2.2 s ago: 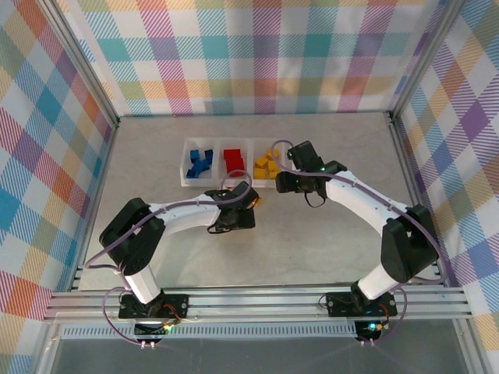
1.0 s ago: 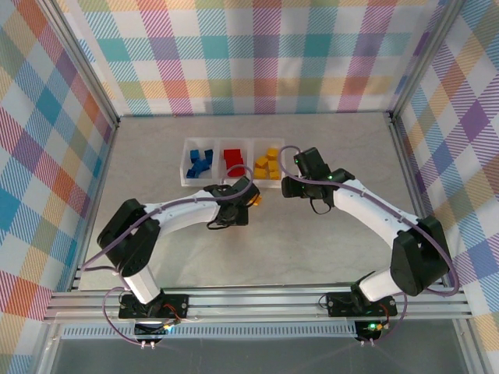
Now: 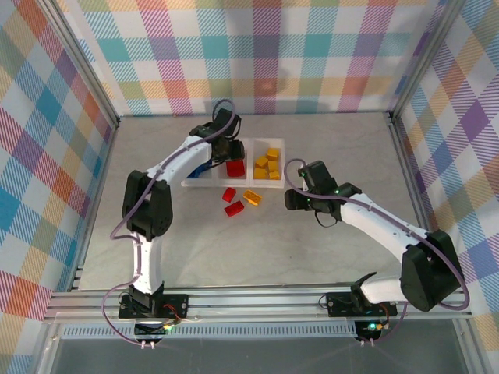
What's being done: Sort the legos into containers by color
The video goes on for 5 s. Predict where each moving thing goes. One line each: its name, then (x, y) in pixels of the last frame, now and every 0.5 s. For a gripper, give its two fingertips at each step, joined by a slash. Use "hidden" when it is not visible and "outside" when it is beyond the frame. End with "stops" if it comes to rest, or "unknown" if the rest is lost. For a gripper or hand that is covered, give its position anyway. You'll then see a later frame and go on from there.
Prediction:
long yellow lego brick: (252, 197) (252, 197) (252, 197) (252, 197) (252, 197) (253, 192) (258, 173) (264, 155) (266, 151) (265, 157) (265, 162)
robot's left gripper: (226, 156)/(238, 154) (219, 158)/(237, 156) (190, 193)/(210, 187) (187, 193)/(207, 187) (188, 193)/(207, 187) (188, 193)/(207, 188) (187, 191)/(207, 185) (189, 191)/(209, 185) (189, 191)/(209, 185) (202, 204)/(223, 201) (219, 213)/(239, 215)
robot's right gripper: (289, 200)/(308, 198) (274, 208)/(292, 203) (255, 206)/(270, 199) (250, 204)/(264, 197) (249, 203)/(262, 196) (251, 203)/(259, 199) (257, 201)/(263, 198) (263, 156)/(270, 154) (262, 156)/(275, 152) (275, 168)/(292, 164) (288, 174)/(307, 172)

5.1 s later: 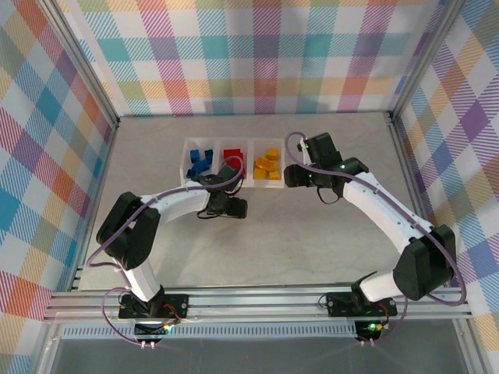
long red lego brick: hidden (236, 203) (238, 199) (238, 201) (238, 198) (237, 185) (237, 166) (236, 171) stops
robot's left gripper: (221, 211)/(241, 213) (227, 206)/(244, 209) (228, 209)/(243, 212) (230, 210)/(242, 212) (232, 209)/(240, 211) (228, 199)/(236, 200) (226, 173)/(233, 174) (222, 161)/(238, 162) (203, 165)/(223, 164) (173, 185)/(195, 180) (164, 188)/(187, 183)
robot's right gripper: (290, 176)/(309, 173) (295, 177)/(315, 175) (296, 178)/(316, 177) (299, 179)/(319, 177) (299, 180)/(320, 178) (300, 179)/(321, 178) (300, 184)/(320, 182) (298, 190)/(317, 188) (272, 201)/(292, 199) (228, 202)/(247, 202) (220, 192)/(238, 194)

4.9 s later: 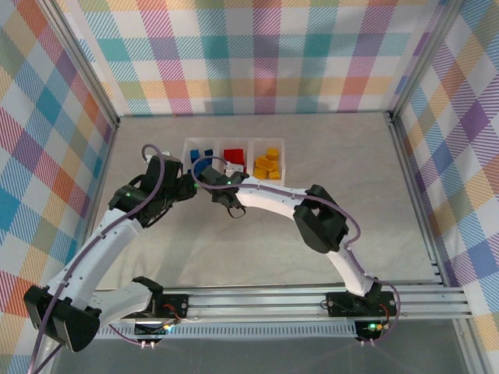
robot's left gripper: (166, 188)/(189, 183) (160, 190)/(184, 184) (154, 189)/(179, 182) (153, 191)/(178, 184) (154, 191)/(179, 184) (161, 189)/(184, 183) (173, 186)/(196, 180) (177, 189)/(199, 183) (175, 189)/(198, 183) (168, 189)/(193, 183) (158, 166)/(190, 160)
robot's right gripper: (222, 194)/(241, 195) (220, 195)/(238, 198) (221, 195)/(236, 198) (222, 195)/(232, 196) (230, 205)/(238, 204) (240, 215)/(247, 212) (243, 173)/(250, 170) (230, 162)/(237, 160) (223, 155)/(238, 151) (233, 162)/(257, 154) (274, 156)/(301, 149)

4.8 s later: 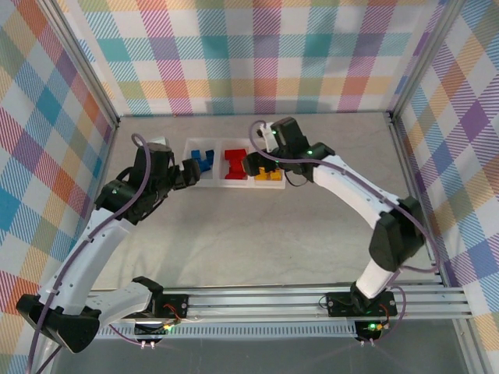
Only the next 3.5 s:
robot's left gripper: (160, 174)/(191, 167) (150, 162)/(183, 155) (136, 186)/(165, 177) (150, 191)/(177, 186) (160, 186)/(185, 184) stops
robot's right gripper: (248, 162)/(273, 153) (307, 155)/(337, 152) (327, 163)/(358, 164) (330, 174)/(360, 172) (329, 174)/(358, 173) (327, 177)/(354, 175) (330, 180)/(356, 179) (326, 180)/(350, 178)

